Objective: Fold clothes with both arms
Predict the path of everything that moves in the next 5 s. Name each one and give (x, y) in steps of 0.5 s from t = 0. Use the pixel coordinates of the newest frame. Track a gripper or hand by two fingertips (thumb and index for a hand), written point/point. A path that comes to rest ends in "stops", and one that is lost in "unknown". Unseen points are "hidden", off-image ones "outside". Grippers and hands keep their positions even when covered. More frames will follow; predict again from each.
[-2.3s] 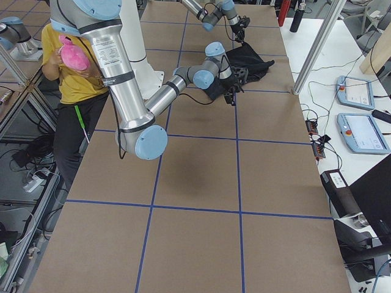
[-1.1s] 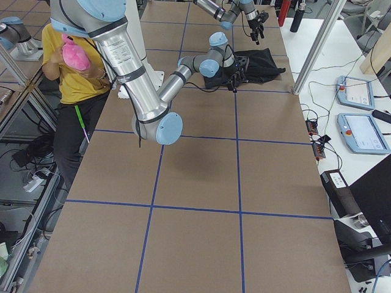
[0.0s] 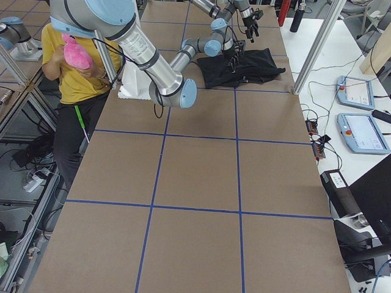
hand on the left: (63, 46)/(66, 49) (63, 45)/(66, 47) (63, 46)/(64, 44) (62, 46)/(60, 38) (63, 48)/(62, 44) (65, 50)/(66, 54) (63, 52)/(66, 57) (62, 54)/(65, 59) (60, 56)/(64, 60) (62, 52)/(69, 53) (65, 49)/(75, 46)
robot's right gripper: (238, 65)/(235, 74) (241, 62)/(239, 68) (243, 66)/(242, 70) (242, 67)/(241, 70) (240, 67)/(241, 69) (239, 70)/(240, 72) (242, 71)/(242, 71) (244, 72)/(244, 72) (241, 83)/(241, 83) (242, 76)/(244, 81) (243, 67)/(244, 75)

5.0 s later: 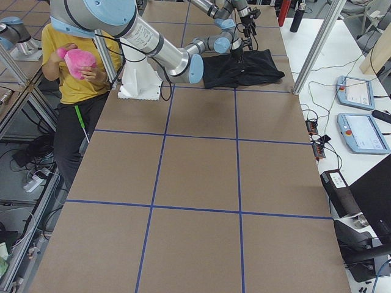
pink plush toy: (79, 62) (78, 61) (77, 61) (77, 60) (76, 60) (75, 60) (74, 61) (74, 61) (73, 63) (67, 68) (64, 69)
hand on the left: (65, 48)/(75, 46) (64, 49)/(72, 47) (63, 50)/(68, 48) (61, 51)/(66, 47) (60, 50)/(64, 43) (59, 50)/(63, 40) (60, 51)/(65, 42) (61, 53)/(69, 46) (61, 55)/(71, 49) (52, 62)/(56, 54) (48, 64)/(48, 56)
hand on the right: (89, 67)/(78, 71) (89, 64)/(80, 68) (90, 61)/(83, 65) (90, 59)/(83, 64) (87, 60)/(81, 65) (84, 62)/(78, 67) (84, 64)/(77, 70) (85, 67)/(76, 73) (85, 69)/(75, 76) (77, 73)/(71, 83) (75, 73)/(70, 82)
robot's left gripper: (254, 36)/(250, 42) (254, 36)/(249, 42) (253, 35)/(248, 41) (252, 35)/(248, 41) (252, 35)/(247, 40) (252, 35)/(247, 40) (252, 35)/(247, 40) (251, 35)/(247, 39) (239, 39)/(237, 41) (218, 50)/(217, 52) (204, 56)/(203, 58)
robot's right gripper: (243, 67)/(244, 74) (239, 66)/(240, 71) (239, 68)/(240, 72) (240, 70)/(240, 70) (244, 70)/(244, 70) (240, 85)/(240, 85) (238, 87)/(238, 87) (243, 80)/(244, 87) (238, 75)/(237, 85) (229, 73)/(227, 84) (229, 74)/(227, 85)

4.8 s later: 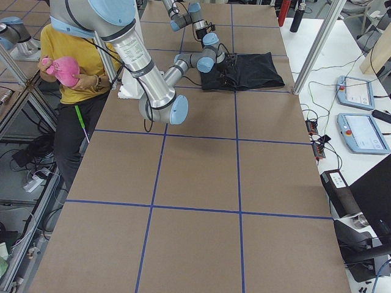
black T-shirt: (240, 72) (240, 72) (240, 72) (240, 72) (240, 72) (240, 72) (240, 72) (240, 72) (240, 72) (235, 75) (225, 82)
pink plush toy: (64, 70) (65, 67) (66, 67) (66, 68) (65, 69) (67, 66) (70, 64) (69, 63) (68, 62) (69, 63) (72, 66)
hand on the left: (48, 65)/(48, 57) (49, 62)/(49, 54) (50, 61)/(51, 53) (51, 60)/(53, 53) (53, 60)/(54, 54) (53, 59)/(51, 51) (53, 57)/(48, 47) (53, 58)/(50, 50) (53, 58)/(52, 53) stops
hand on the right: (73, 76)/(69, 86) (78, 70)/(71, 77) (80, 68)/(73, 74) (80, 69)/(74, 74) (81, 70)/(76, 74) (81, 68)/(75, 73) (82, 66)/(75, 71) (82, 67)/(74, 74) (81, 68)/(73, 76) (83, 69)/(75, 77) (87, 70)/(80, 77)
robot's left gripper: (208, 54)/(207, 56) (203, 58)/(202, 60) (203, 60)/(202, 62) (202, 62)/(201, 63) (201, 62)/(201, 62) (201, 62)/(201, 62) (202, 61)/(201, 61) stops
robot's right gripper: (228, 74)/(226, 85) (229, 74)/(227, 85) (229, 75)/(227, 85) (229, 75)/(227, 86) (228, 77)/(225, 87) (227, 79)/(223, 89) (226, 79)/(222, 88) (225, 82)/(223, 86) (224, 83)/(223, 83) (217, 82)/(216, 83) (197, 83)/(197, 84)

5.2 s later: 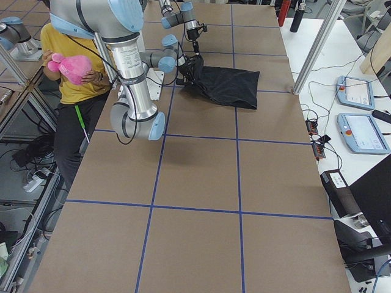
black T-shirt: (222, 84) (220, 84) (220, 84) (222, 84) (229, 84) (235, 85) (240, 85) (243, 87) (245, 89) stops
pink plush toy: (73, 67) (71, 65) (68, 64) (65, 63) (66, 66) (66, 70) (66, 72) (64, 67) stops
hand on the left: (51, 58)/(53, 52) (51, 63)/(54, 62) (50, 61)/(51, 57) (49, 54)/(45, 43) (50, 58)/(49, 47) (52, 61)/(54, 51) (51, 63)/(53, 54) (45, 60)/(40, 54) (42, 58)/(32, 53) (44, 57)/(34, 51) (46, 56)/(35, 49)
hand on the right: (89, 71)/(81, 76) (87, 66)/(81, 71) (84, 65)/(77, 71) (80, 67)/(70, 73) (78, 71)/(70, 78) (75, 75)/(69, 84) (74, 76)/(69, 86) (75, 68)/(70, 75) (76, 63)/(71, 69) (76, 66)/(71, 74) (77, 68)/(70, 78)
robot's left gripper: (199, 59)/(198, 59) (192, 60)/(192, 60) (187, 59)/(187, 59) (194, 56)/(194, 56) (215, 55)/(215, 55) (238, 58)/(238, 58) (248, 61)/(248, 61) (251, 66)/(251, 66) (252, 67)/(252, 68) (252, 59)/(252, 64) (250, 49)/(248, 55)
robot's right gripper: (195, 85)/(194, 86) (193, 88)/(193, 89) (196, 87)/(195, 88) (203, 84)/(203, 85) (214, 81)/(214, 82) (231, 80)/(231, 80) (246, 85)/(245, 85) (252, 88)/(251, 89) (257, 90)/(256, 91) (261, 80)/(258, 85) (250, 73)/(246, 82)

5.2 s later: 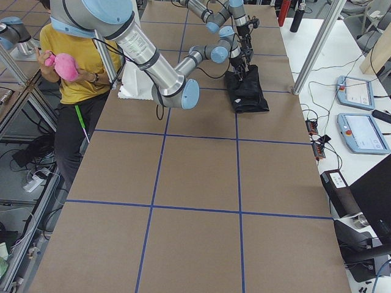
pink plush toy: (64, 67) (63, 68) (63, 68) (65, 66) (65, 65) (65, 65) (64, 66) (64, 67) (67, 70) (72, 73) (74, 76)
hand on the left: (46, 56)/(36, 48) (42, 60)/(32, 57) (42, 62)/(32, 62) (46, 59)/(36, 58) (45, 56)/(36, 52) (45, 55)/(38, 50) (46, 58)/(42, 57) (47, 61)/(47, 65) (53, 64)/(55, 70) (62, 66)/(65, 75) (64, 68)/(70, 77)
hand on the right: (77, 69)/(70, 80) (78, 65)/(74, 73) (77, 62)/(77, 69) (76, 64)/(77, 71) (78, 66)/(72, 74) (81, 67)/(70, 76) (82, 70)/(73, 78) (84, 72)/(76, 79) stops
robot's left gripper: (250, 49)/(247, 54) (250, 48)/(247, 54) (249, 48)/(246, 53) (247, 45)/(244, 50) (245, 44)/(242, 49) (244, 43)/(241, 48) (239, 32)/(235, 39) (240, 14)/(235, 21) outside/(231, 7) outside outside
robot's right gripper: (244, 76)/(242, 83) (237, 84)/(237, 84) (243, 88)/(243, 88) (259, 91)/(259, 91) (274, 89)/(274, 89) (281, 88)/(281, 90) (279, 95)/(278, 105) (254, 113)/(255, 125) (227, 144)/(232, 159) (198, 178)/(203, 198) (180, 194)/(181, 216)

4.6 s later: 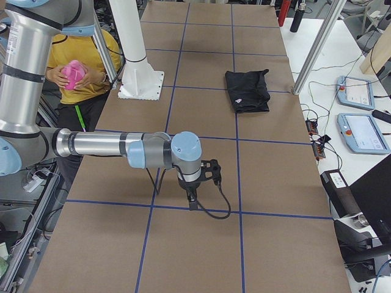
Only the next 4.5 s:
pink plush toy: (73, 74) (74, 76) (74, 78) (78, 80) (82, 82) (84, 83) (85, 83) stops
hand on the left: (64, 67)/(68, 76) (64, 69)/(70, 78) (64, 71)/(72, 79) (69, 72)/(78, 80) (76, 73)/(84, 80) (77, 74)/(85, 81) (78, 74)/(86, 82) (79, 74)/(87, 84) (81, 74)/(88, 84) (84, 73)/(89, 84)
hand on the right: (82, 65)/(76, 82) (81, 67)/(75, 82) (81, 69)/(75, 81) (83, 71)/(79, 81) (86, 72)/(83, 81) (88, 72)/(85, 79) (90, 72)/(86, 78) (93, 72)/(88, 76) (95, 72)/(90, 77) (97, 73)/(92, 77)
robot's right gripper: (190, 185)/(193, 206) (180, 194)/(180, 216) (188, 189)/(188, 211) (191, 186)/(191, 208) stops

